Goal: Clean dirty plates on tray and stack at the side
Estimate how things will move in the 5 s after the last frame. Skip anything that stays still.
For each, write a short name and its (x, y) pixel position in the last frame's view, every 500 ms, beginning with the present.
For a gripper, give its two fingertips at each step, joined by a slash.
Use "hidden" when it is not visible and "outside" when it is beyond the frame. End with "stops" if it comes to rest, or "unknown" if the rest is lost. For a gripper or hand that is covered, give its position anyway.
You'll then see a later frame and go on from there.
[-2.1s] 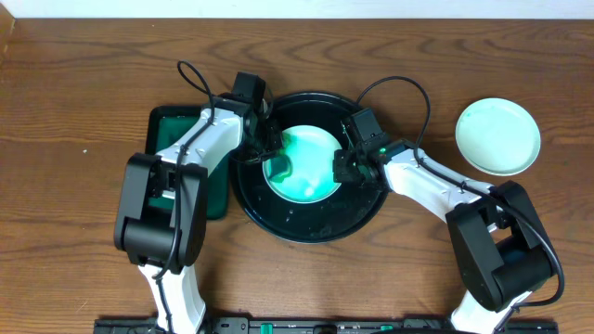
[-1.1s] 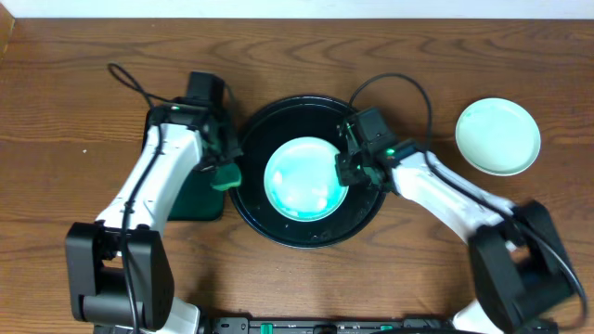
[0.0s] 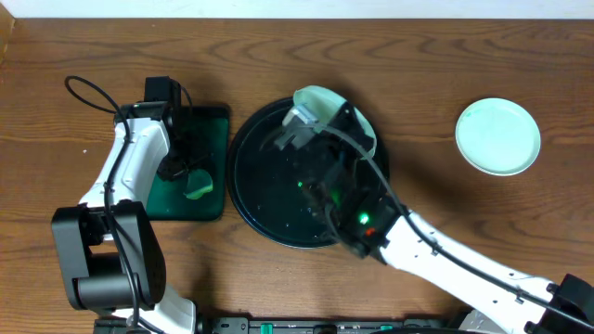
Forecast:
mint green plate: (336, 124) (348, 129) (340, 138) (332, 147) (354, 152) (421, 141) (488, 131) (506, 136) (497, 135) stops
green sponge: (197, 177) (197, 177) (197, 178) (197, 178) (197, 178) (197, 179) (197, 179) (197, 179) (196, 176) (194, 169) (191, 165)
robot's left gripper: (190, 166)/(192, 165) (190, 167)/(192, 165) (190, 168)/(192, 167) (190, 168)/(192, 167) (190, 168)/(192, 167) (190, 169)/(192, 168) (190, 169)/(192, 168) (190, 170)/(192, 168) (190, 170)/(192, 169) (183, 151)/(188, 149) (168, 161)/(199, 150)
robot's right gripper: (347, 106)/(347, 106) (348, 111)/(348, 111) (344, 119)/(344, 119) (340, 129)/(340, 129) (345, 141)/(345, 141) (409, 126)/(409, 126) (534, 154)/(534, 154) (532, 167)/(532, 167) (510, 148)/(525, 166) (473, 119)/(495, 134) (413, 128)/(456, 133)

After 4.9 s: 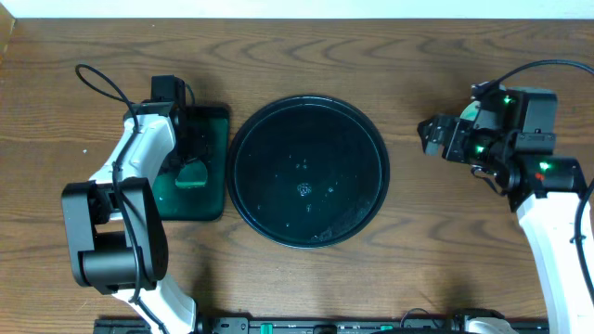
robot's left gripper: (168, 163)/(199, 152) (160, 133)/(198, 123) (142, 176)/(190, 174) (120, 281)/(171, 282) (111, 303)/(163, 302) (112, 309)/(163, 307) (113, 310)/(164, 307) (113, 310)/(164, 307) (113, 310)/(164, 307) (114, 241)/(166, 240) (141, 184)/(184, 180)
robot's right gripper: (418, 127)/(460, 135) (413, 133)/(459, 129) (413, 144)/(460, 137) (416, 147)/(463, 141) (417, 149)/(465, 143) (416, 159)/(464, 154) stops

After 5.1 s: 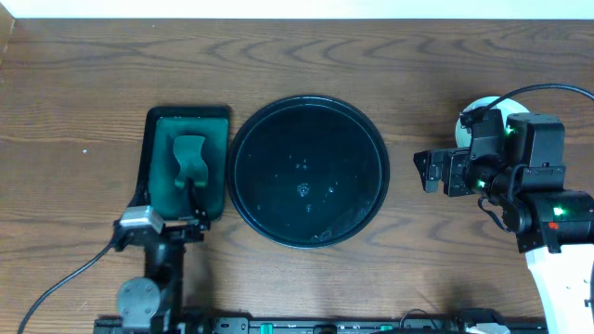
robot's left gripper: (147, 181)/(189, 177) (167, 191)/(204, 187) stops
robot's right gripper: (416, 157)/(464, 152) (416, 157)/(464, 152) (416, 157)/(464, 152) (416, 157)/(464, 152) (416, 157)/(464, 152) (428, 171)/(480, 162) (426, 198)/(477, 186) (414, 198)/(460, 185) stops

